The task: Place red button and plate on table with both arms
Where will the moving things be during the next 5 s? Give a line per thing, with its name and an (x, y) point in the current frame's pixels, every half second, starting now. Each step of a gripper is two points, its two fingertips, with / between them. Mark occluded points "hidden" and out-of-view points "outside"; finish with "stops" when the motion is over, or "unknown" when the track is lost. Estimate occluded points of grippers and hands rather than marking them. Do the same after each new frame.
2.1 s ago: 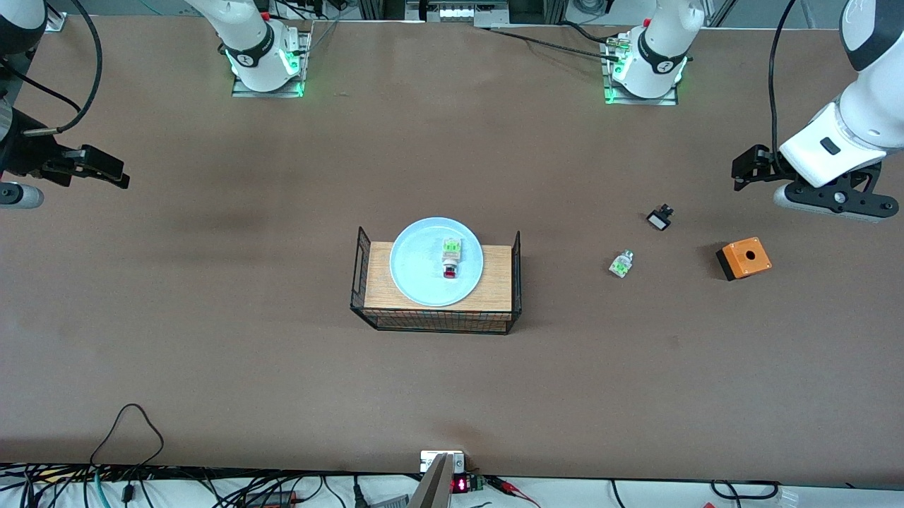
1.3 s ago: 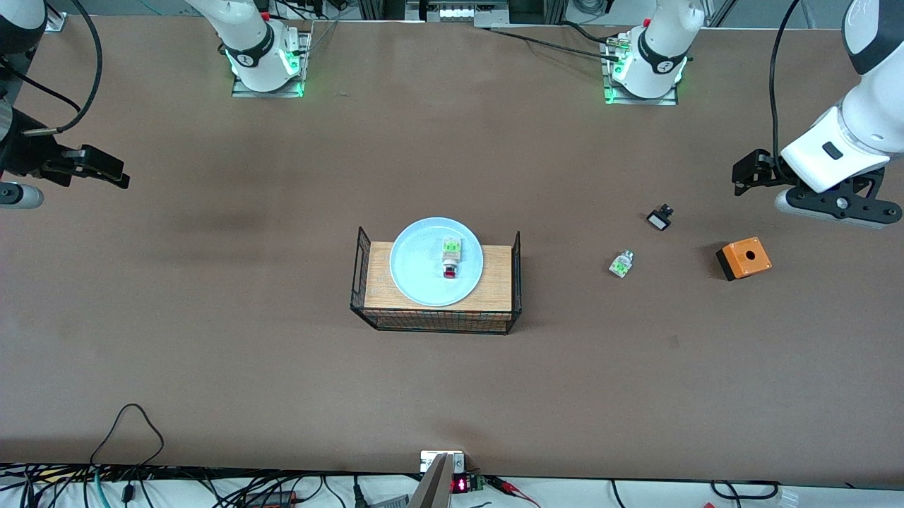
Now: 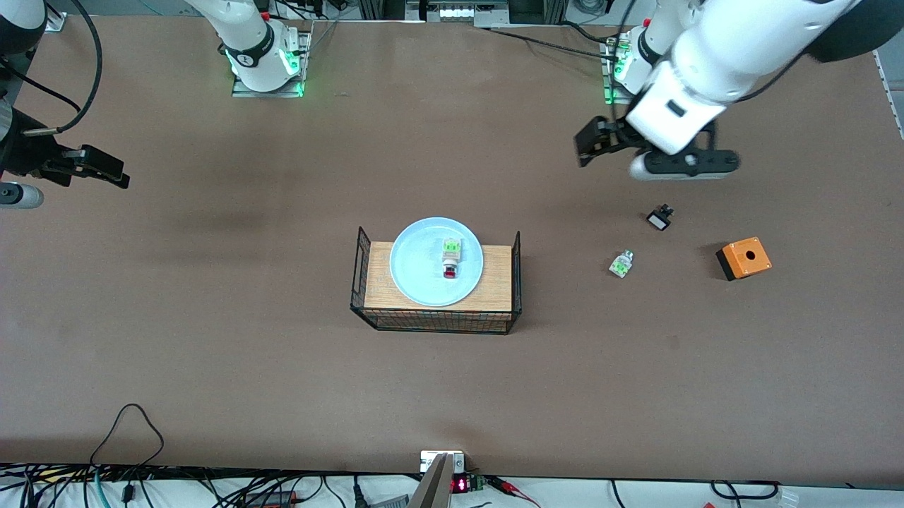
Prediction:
red button with green and white body: (451, 257) (451, 257) (451, 257) (451, 257) (451, 257) (451, 257) (464, 239) (503, 221) (622, 253) (700, 278) (704, 289)
robot's left gripper: (584, 161)/(636, 160) (487, 200)/(535, 197) (445, 229)/(491, 228) (434, 242)/(478, 240) (428, 252)/(469, 249) (437, 257)/(457, 255) (439, 255)/(458, 253) (484, 209)/(505, 204) (615, 249)/(639, 248) (704, 272)/(726, 275) (696, 282)/(714, 287)
robot's right gripper: (71, 181)/(124, 183) (71, 181)/(124, 183) (70, 181)/(123, 183) (68, 181)/(121, 183) (68, 181)/(121, 183) (68, 181)/(121, 183) (68, 181)/(121, 183) (93, 177)/(140, 184) (215, 158)/(262, 168) (303, 170)/(345, 189) (369, 188)/(396, 220)

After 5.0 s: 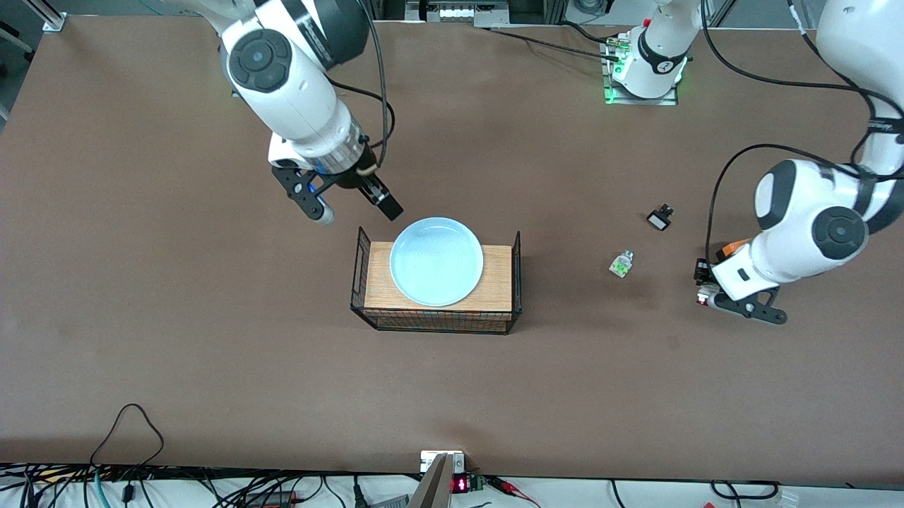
red button with green and white body: (705, 289) (684, 285) stops
light blue plate: (436, 261) (436, 261) (436, 261) (436, 261) (438, 263) (440, 267) (442, 271) (443, 274) (442, 272) (429, 254) (394, 230)
robot's left gripper: (698, 282)/(716, 287) (678, 279)/(693, 284) (675, 277)/(712, 290) (700, 264)/(743, 278) (687, 236)/(737, 247) (704, 211)/(760, 220) (719, 194)/(777, 197) (715, 181)/(771, 183) stops
robot's right gripper: (368, 186)/(395, 218) (389, 216)/(407, 251) (391, 220)/(409, 255) (396, 227)/(413, 261) (402, 235)/(414, 258) (403, 238)/(413, 258) (407, 243)/(412, 252) (410, 245)/(411, 247) (409, 242)/(410, 243) (400, 215)/(401, 216) (360, 188)/(361, 189)

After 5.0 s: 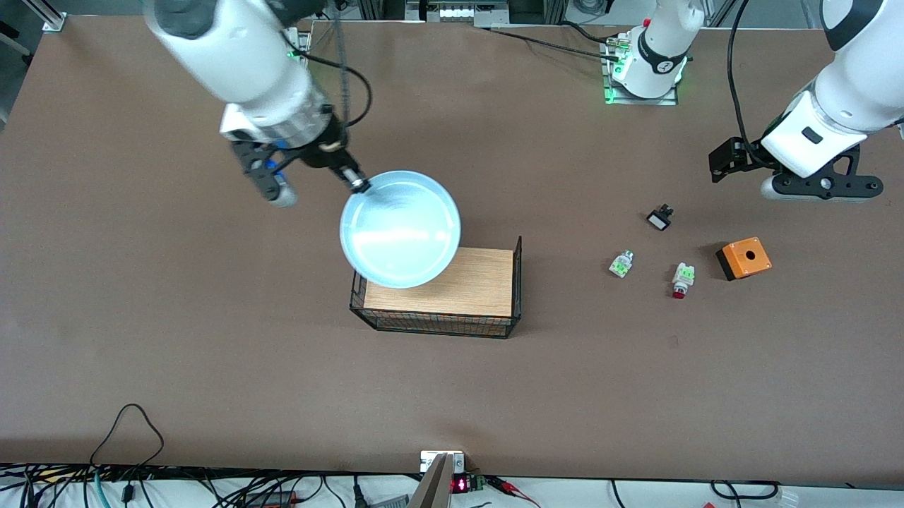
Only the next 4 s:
light blue plate: (400, 229) (281, 246) (214, 235) (215, 241) (233, 244) (239, 242) stops
robot's right gripper: (365, 187)/(365, 188) (233, 215)/(234, 216) (152, 214)/(153, 214) (166, 240)/(168, 240) (191, 244)/(192, 244) (184, 240)/(201, 239) (139, 230)/(183, 231) (74, 204)/(125, 208) (59, 192)/(112, 197)

